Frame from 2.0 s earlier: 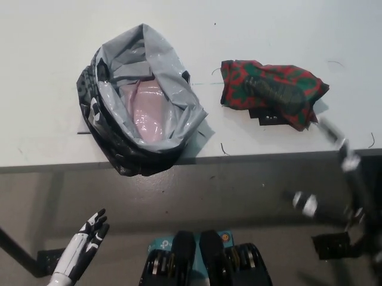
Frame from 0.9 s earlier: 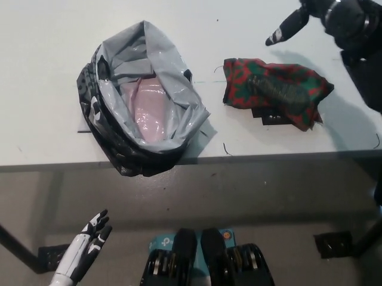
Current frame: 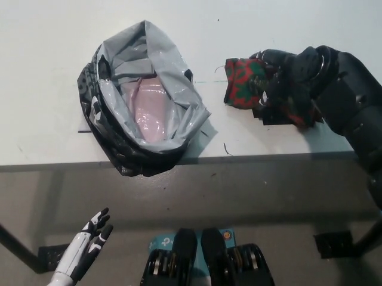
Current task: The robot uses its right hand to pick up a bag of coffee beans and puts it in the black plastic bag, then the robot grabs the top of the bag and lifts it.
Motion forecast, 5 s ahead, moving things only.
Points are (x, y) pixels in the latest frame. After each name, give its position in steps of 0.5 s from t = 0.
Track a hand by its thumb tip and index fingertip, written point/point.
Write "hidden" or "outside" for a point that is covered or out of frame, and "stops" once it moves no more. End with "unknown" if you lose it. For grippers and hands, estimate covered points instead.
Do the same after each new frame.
red and green coffee bag: (278, 91) (285, 92) (279, 93) (274, 58) (243, 18) (185, 2) (144, 28) (132, 63) (127, 66) (131, 67) (122, 87)
left robot hand: (112, 226)/(107, 209) (112, 224)/(108, 207) (112, 220)/(109, 202) (113, 219)/(110, 201) (114, 219)/(111, 201) (116, 219)/(113, 200) (118, 217)/(115, 198) (119, 217)/(116, 197) (121, 214)/(117, 195) (121, 214)/(117, 195) (122, 212)/(118, 192)
right robot hand: (261, 105)/(251, 58) (274, 110)/(266, 66) (272, 102)/(275, 60) (266, 65)/(275, 21) (233, 20)/(245, 2) (175, 0)/(187, 0) (134, 17)/(147, 0) (127, 67)/(138, 20) (122, 70)/(134, 23) (126, 71)/(138, 24) (118, 92)/(130, 42)

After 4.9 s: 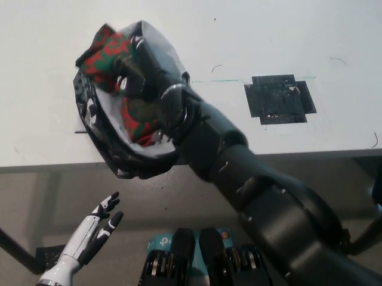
red and green coffee bag: (124, 84) (118, 97) (125, 102) stops
black plastic bag: (138, 102) (133, 108) (133, 108) (133, 108) (133, 108) (133, 108) (133, 108) (133, 108) (130, 105) stops
right robot hand: (119, 89)/(131, 39) (115, 103)/(125, 53) (125, 103)/(137, 49) (118, 55)/(134, 10) (138, 31)/(160, 0) (172, 75)/(187, 24) (180, 99)/(196, 54) (178, 96)/(199, 58) (172, 66)/(194, 43) (169, 65)/(190, 42) (167, 61)/(186, 40)

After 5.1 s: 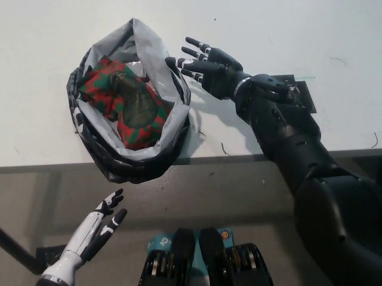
black plastic bag: (129, 104) (128, 102) (128, 105) (129, 108) (131, 105) (132, 91) (135, 72) (141, 58) (147, 28) (138, 16) (126, 25)
left robot hand: (125, 210)/(122, 189) (125, 209)/(122, 189) (127, 208)/(124, 188) (127, 207)/(124, 187) (128, 206)/(125, 186) (130, 206)/(126, 185) (132, 205)/(128, 184) (134, 204)/(130, 183) (137, 207)/(133, 185) (140, 208)/(136, 187) (145, 211)/(140, 188)
right robot hand: (166, 61)/(186, 39) (167, 57)/(187, 34) (140, 84)/(159, 59) (143, 90)/(161, 73) (148, 82)/(164, 71) (153, 47)/(164, 42) (155, 0)/(165, 0) (160, 0)/(170, 0) (167, 0)/(176, 0) (158, 0)/(168, 0) (140, 0)/(150, 0)

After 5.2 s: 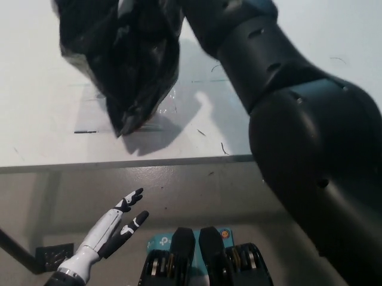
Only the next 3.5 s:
black plastic bag: (121, 33) (122, 85) (128, 93) (140, 88) (149, 84) (156, 83) (160, 84) (160, 84)
left robot hand: (147, 212)/(143, 189) (150, 212)/(145, 188) (152, 214)/(147, 189) (152, 215)/(147, 190) (152, 217)/(147, 192) (151, 221)/(146, 197) (149, 225)/(144, 202) (149, 221)/(143, 200)
right robot hand: (130, 0)/(140, 0) (131, 9)/(143, 2) (191, 77)/(202, 49) (203, 49)/(213, 18) outside outside (244, 45)/(249, 7) (275, 162)/(282, 116)

